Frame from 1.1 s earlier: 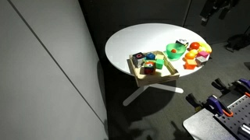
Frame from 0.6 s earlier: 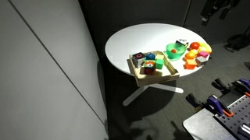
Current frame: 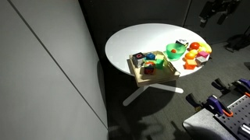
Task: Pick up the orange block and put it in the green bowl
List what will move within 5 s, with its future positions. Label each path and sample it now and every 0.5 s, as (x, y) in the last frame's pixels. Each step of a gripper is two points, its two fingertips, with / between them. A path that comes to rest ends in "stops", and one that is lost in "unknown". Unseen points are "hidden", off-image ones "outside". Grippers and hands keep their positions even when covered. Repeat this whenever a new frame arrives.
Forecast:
orange block: (190, 65) (190, 65) (190, 65) (190, 65) (190, 65) (190, 65) (190, 65) (190, 64) (191, 64) (190, 62) (189, 57)
gripper: (219, 24)/(203, 27) (211, 32)/(197, 33) (210, 39)/(196, 40) (210, 39)/(196, 41) (212, 48)/(199, 50) (211, 58)/(197, 59) (204, 59)/(190, 60) (198, 60)/(186, 61) (198, 62)/(185, 63) (195, 63)/(187, 64) (192, 57)/(185, 57)

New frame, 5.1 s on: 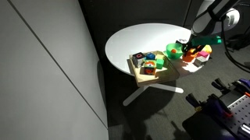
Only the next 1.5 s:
orange block: (189, 57) (186, 45) (184, 41) (178, 46)
gripper: (192, 56)/(185, 56) (190, 45)/(183, 45) (189, 40)/(182, 39) (189, 39)/(179, 38)

